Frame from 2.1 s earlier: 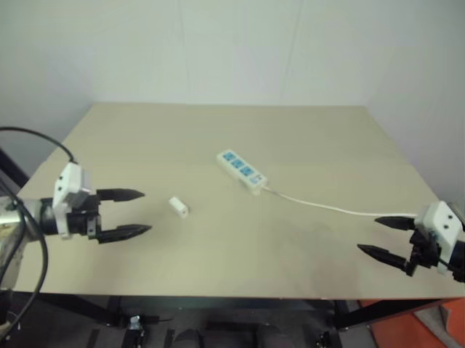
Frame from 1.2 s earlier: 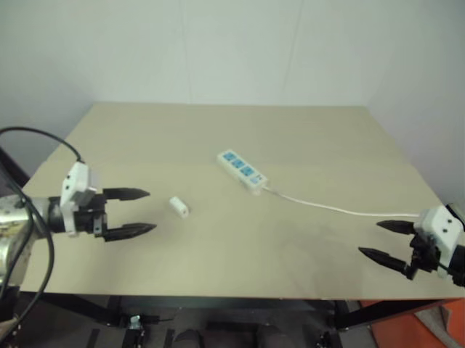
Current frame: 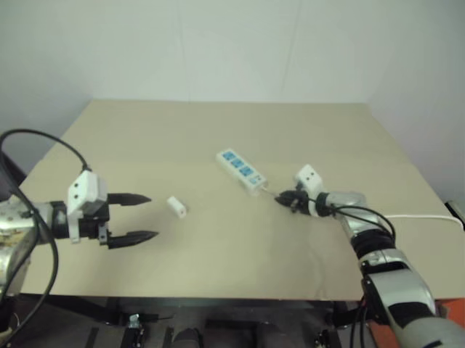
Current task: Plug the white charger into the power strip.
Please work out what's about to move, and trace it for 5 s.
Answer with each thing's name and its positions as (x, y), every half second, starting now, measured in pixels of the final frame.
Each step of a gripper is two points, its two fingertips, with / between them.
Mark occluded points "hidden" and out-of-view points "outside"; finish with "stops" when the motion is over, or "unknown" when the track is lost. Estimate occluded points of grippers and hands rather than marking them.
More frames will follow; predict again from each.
white power strip with blue sockets: (242, 170) (247, 176) (253, 184) (259, 191) (256, 192) (254, 194) (251, 194) (249, 194) stops
white charger: (175, 207) (175, 207) (175, 207) (175, 207) (175, 207) (175, 207) (174, 208) (173, 209) (172, 209) (174, 209) (186, 201)
left gripper: (152, 199)/(159, 233) (155, 197)/(162, 231) (160, 194)/(165, 228) (164, 191)/(169, 225) (169, 189)/(174, 223) (174, 187)/(181, 220) (182, 191)/(180, 218) (188, 200)/(175, 220) (191, 204)/(167, 220) (188, 206)/(171, 219) (194, 201)/(185, 209)
right gripper: (278, 194)/(274, 199) (281, 196)/(275, 202) (287, 196)/(274, 207) (293, 196)/(274, 212) (282, 198)/(264, 212) (274, 199)/(257, 212) (272, 199)/(255, 213) stops

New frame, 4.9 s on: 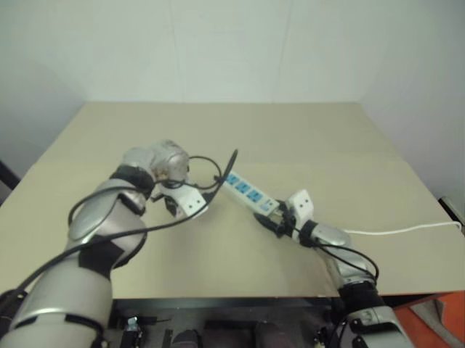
white power strip with blue sockets: (248, 194) (243, 202) (221, 217) (220, 218) (219, 219) (219, 219) (219, 219) (218, 220) (216, 221) stops
white charger: (177, 209) (225, 172) (230, 198) (228, 206) (228, 210) (232, 208) (232, 208) (230, 211) (228, 215) (226, 217) (226, 220)
left gripper: (185, 209)/(175, 216) (231, 169)/(224, 180) (233, 183)/(236, 196) (232, 193)/(234, 203) (232, 197)/(235, 207) (235, 196)/(238, 207) (236, 196)/(239, 206) (234, 200)/(236, 210) (232, 204)/(234, 214) (230, 207)/(232, 218) (226, 211)/(226, 226)
right gripper: (270, 199)/(254, 213) (267, 204)/(254, 220) (250, 210)/(240, 233) (249, 210)/(239, 234) (248, 210)/(239, 234) (247, 211)/(238, 236) (247, 211)/(238, 236) (246, 211)/(237, 236) (245, 212)/(236, 237) stops

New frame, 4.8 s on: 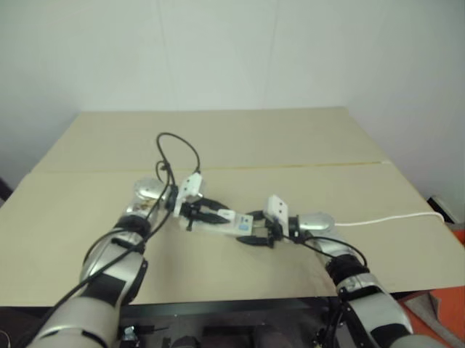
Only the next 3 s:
white power strip with blue sockets: (216, 223) (216, 224) (216, 224) (221, 222) (231, 220) stops
white charger: (226, 220) (226, 221) (226, 221) (232, 218) (242, 217) stops
left gripper: (230, 209)/(230, 221) (219, 215)/(220, 233) (217, 211)/(215, 236) (169, 185)/(171, 212) (139, 207)/(139, 239) (143, 202)/(145, 234) (145, 200)/(147, 232)
right gripper: (244, 214)/(235, 239) (243, 216)/(235, 241) (243, 216)/(235, 241) (261, 215)/(255, 242) (323, 220)/(316, 252) (332, 221)/(324, 252) (336, 223)/(327, 253)

